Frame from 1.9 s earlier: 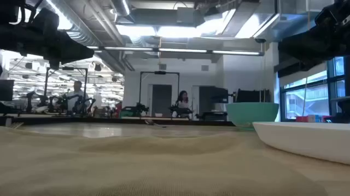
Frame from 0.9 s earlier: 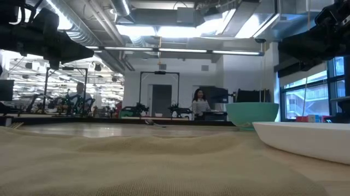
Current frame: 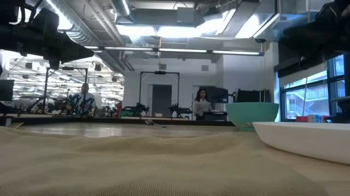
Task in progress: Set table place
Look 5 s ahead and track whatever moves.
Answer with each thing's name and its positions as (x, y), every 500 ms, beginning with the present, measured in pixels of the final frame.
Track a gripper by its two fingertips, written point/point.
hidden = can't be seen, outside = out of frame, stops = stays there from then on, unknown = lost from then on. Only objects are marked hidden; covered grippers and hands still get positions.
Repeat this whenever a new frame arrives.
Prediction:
white plate: (334, 142) (334, 142) (334, 142) (334, 142) (328, 140) (319, 137) (310, 134) (272, 129) (215, 123) (169, 120) (166, 125)
robot's left gripper: (94, 55)/(94, 55) (94, 56)/(94, 54) (94, 56)/(94, 53) (92, 26)/(91, 21) (92, 24)/(91, 22) (92, 23)/(92, 22) (92, 24)/(92, 23) (89, 7)/(89, 7) stops
robot's right gripper: (284, 31)/(280, 39) outside outside outside outside outside outside (245, 20)/(245, 20) (208, 73)/(208, 73) (205, 112)/(205, 112) (203, 120)/(203, 120)

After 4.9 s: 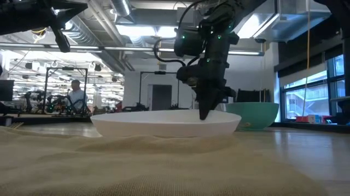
white plate: (166, 125) (168, 128) (170, 129) (172, 129) stops
robot's right gripper: (203, 120)/(203, 120) (204, 127)/(205, 127) (209, 130)/(213, 131) (207, 95)/(211, 97) (230, 86)/(231, 86) (241, 97)/(243, 96) (245, 101)/(247, 100) (241, 99)/(243, 98) (237, 100)/(240, 99) (236, 104)/(240, 103) (250, 124)/(252, 123)

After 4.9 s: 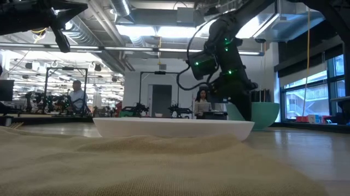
teal bowl: (252, 115) (235, 93) (218, 71) (201, 60) (187, 75) (177, 94) (172, 99) (169, 103) (174, 102) stops
robot's left gripper: (89, 7)/(89, 6) (89, 7)/(88, 6) (90, 11)/(90, 9) (90, 10)/(90, 10) (90, 11)/(90, 10) (90, 11)/(90, 9) (91, 13)/(91, 13) (91, 15)/(91, 13) (91, 14)/(91, 14) (89, 9)/(87, 4) outside
robot's right gripper: (249, 121)/(251, 120) (241, 112)/(242, 112) (213, 76)/(213, 76) (198, 47)/(198, 47) (208, 95)/(207, 95) (193, 114)/(192, 114) (189, 121)/(186, 120) (192, 122)/(189, 120) (190, 104)/(187, 105) (192, 18)/(190, 28) outside

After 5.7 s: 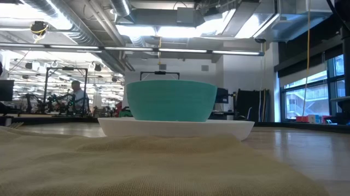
metal fork: (10, 127) (10, 127) (10, 127) (10, 127) (10, 127) (10, 127) (10, 127) (10, 127) (10, 127) (19, 126) (30, 106)
robot's left gripper: outside outside (20, 12)/(21, 9) outside outside outside outside outside outside outside (5, 103)/(6, 103)

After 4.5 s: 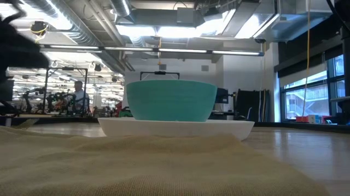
teal bowl: (172, 102) (172, 102) (172, 102) (172, 102) (172, 102) (170, 102) (162, 99) (166, 101) (173, 102) stops
metal fork: (19, 126) (30, 106) (43, 107) (56, 108) (68, 111) (73, 120) (83, 132) (85, 131) (89, 130) stops
robot's left gripper: outside (5, 103)/(6, 103) (49, 89)/(50, 89) (82, 92)/(83, 92) (81, 111)/(82, 111) (89, 117)/(90, 118) (89, 134)/(92, 133) (88, 129)/(97, 128) (108, 103)/(119, 101) (120, 57)/(129, 53) (120, 26)/(126, 21)
robot's right gripper: outside outside outside outside outside outside outside outside outside outside (161, 32)/(165, 36)

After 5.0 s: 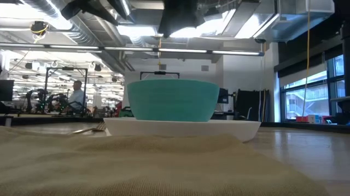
robot's left gripper: (120, 26)/(126, 21) (117, 20)/(123, 14) (118, 22)/(124, 17) (118, 22)/(124, 17) (118, 24)/(124, 19) (118, 26)/(124, 22) (118, 26)/(124, 22) (119, 28)/(125, 24) (118, 29)/(125, 24) (119, 62)/(127, 60) (143, 103)/(150, 101)
robot's right gripper: (161, 32)/(165, 36) (166, 64)/(171, 67) (159, 83)/(164, 86) (154, 98)/(159, 100) (153, 109)/(159, 111) (148, 103)/(152, 105) (160, 105)/(165, 106) (159, 105)/(163, 107) (161, 104)/(165, 106) (170, 53)/(173, 59) outside

